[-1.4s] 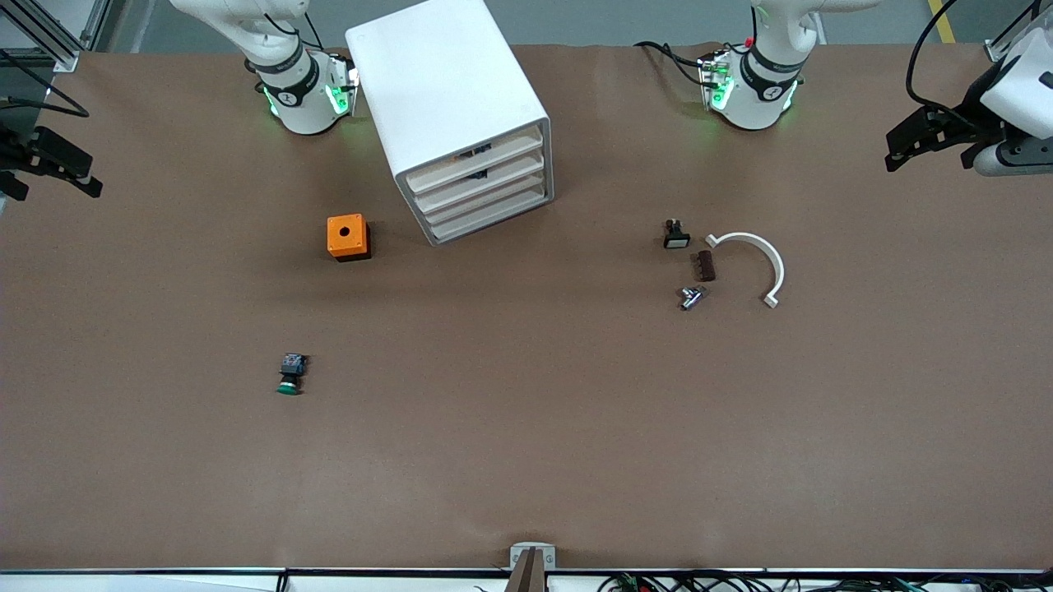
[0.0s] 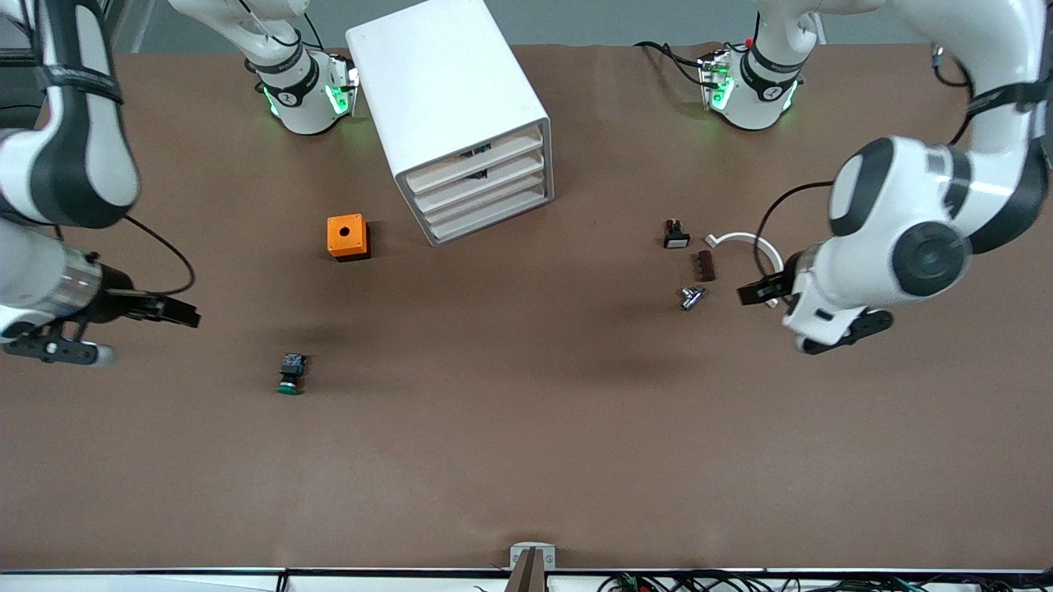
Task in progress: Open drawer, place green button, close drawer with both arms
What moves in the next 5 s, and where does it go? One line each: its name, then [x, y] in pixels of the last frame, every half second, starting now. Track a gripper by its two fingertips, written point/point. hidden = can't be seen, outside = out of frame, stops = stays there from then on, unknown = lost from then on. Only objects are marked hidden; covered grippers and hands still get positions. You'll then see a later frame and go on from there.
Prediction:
green push button: [293, 373] [293, 373] [293, 373] [293, 373] [293, 373] [291, 375] [309, 346] [332, 315] [388, 292] [444, 269] [492, 249]
white drawer: [471, 178] [471, 178] [471, 178] [471, 178] [471, 178] [471, 178] [484, 203] [497, 229] [497, 232] stops
robot's left gripper: [746, 292]/[797, 273] [643, 297]/[671, 258] [579, 260]/[586, 217] [539, 229]/[536, 202] [511, 213]/[507, 192] [499, 196]/[496, 181] [501, 202]/[500, 197] [530, 262]/[529, 257] [540, 305]/[536, 275] [606, 356]/[602, 310] [670, 373]/[675, 324]
robot's right gripper: [146, 315]/[197, 322] [214, 347]/[259, 357] [260, 355]/[302, 367] [278, 356]/[316, 367] [276, 358]/[312, 367] [286, 363]/[303, 368] [295, 344]/[312, 352] [339, 294]/[353, 308] [420, 254]/[432, 271] [469, 229]/[479, 245] [500, 234]/[509, 251]

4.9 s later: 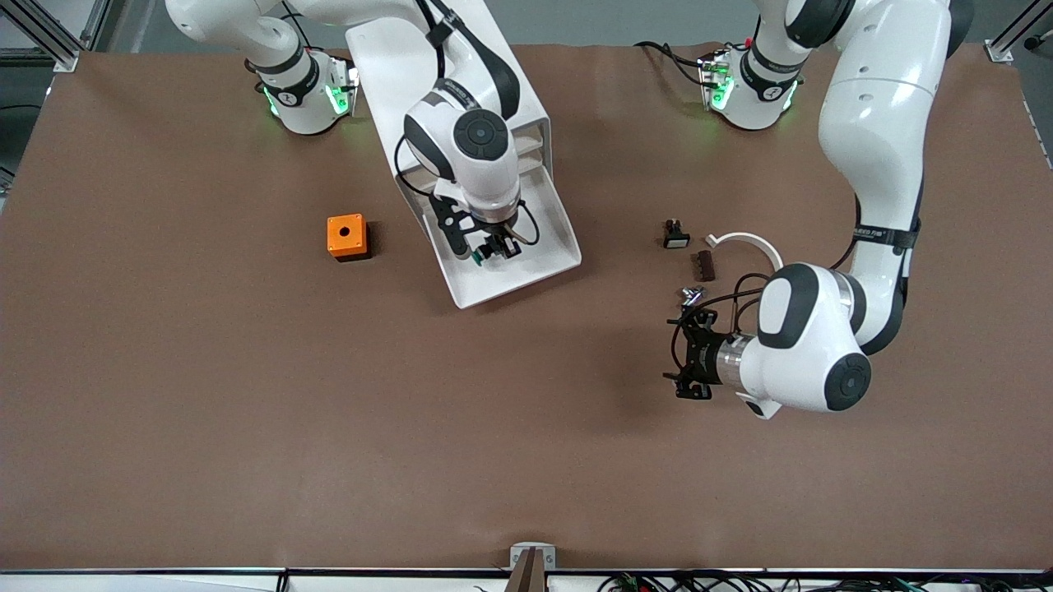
green push button: [492, 248] [494, 252] [496, 255] [497, 257] [484, 226] hidden hidden hidden hidden hidden hidden
white drawer: [498, 238] [498, 238] [498, 238] [498, 237] [484, 205] [472, 181] stops
robot's left gripper: [667, 373]/[670, 324] [657, 363]/[679, 319] [605, 354]/[645, 329] [540, 312]/[582, 300] [500, 260]/[539, 245] [478, 220]/[515, 201] [502, 250]/[537, 224] [653, 341]/[695, 312] [815, 324]/[870, 302] [884, 258]/[955, 248] [878, 189]/[950, 182]
robot's right gripper: [498, 233]/[506, 250] [504, 228]/[521, 260] [430, 254]/[465, 286] [220, 272]/[273, 284] [97, 253]/[155, 251] [66, 244]/[130, 243] [59, 245]/[123, 244] [57, 239]/[122, 238] [50, 225]/[117, 222] [65, 218]/[130, 214] [67, 209]/[132, 206]

